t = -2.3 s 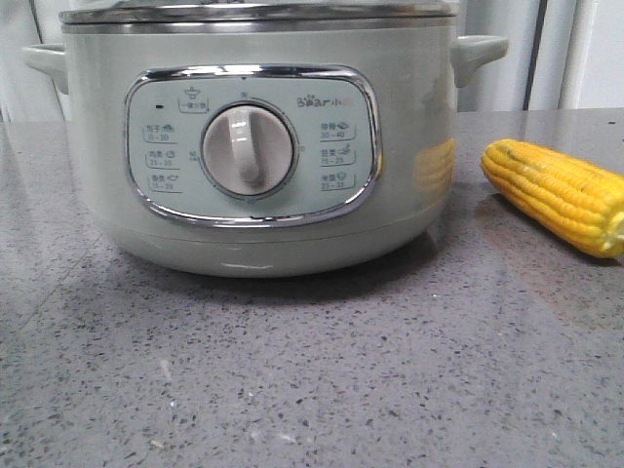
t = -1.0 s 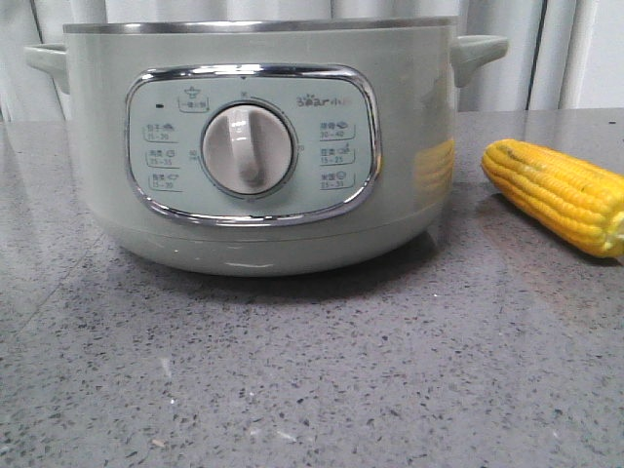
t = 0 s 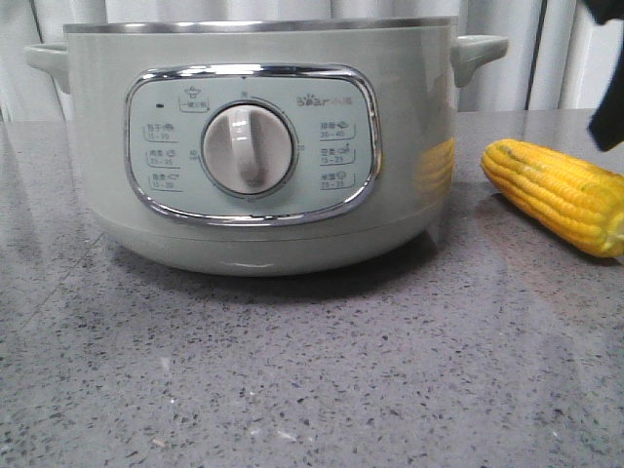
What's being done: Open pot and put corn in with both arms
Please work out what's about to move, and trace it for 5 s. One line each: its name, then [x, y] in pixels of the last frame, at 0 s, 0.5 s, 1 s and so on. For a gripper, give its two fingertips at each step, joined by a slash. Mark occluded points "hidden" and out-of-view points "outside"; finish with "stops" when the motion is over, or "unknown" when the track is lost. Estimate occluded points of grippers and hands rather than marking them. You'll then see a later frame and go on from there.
glass pot lid: hidden hidden hidden hidden [22, 224] [29, 238] stops
yellow corn cob: [561, 196] [566, 194] [572, 181] [579, 162] hidden hidden hidden hidden hidden hidden hidden
right gripper: [601, 147]/[622, 131] [552, 196]/[616, 176] [576, 182]/[616, 165] [594, 162]/[622, 145] outside outside outside outside outside outside outside

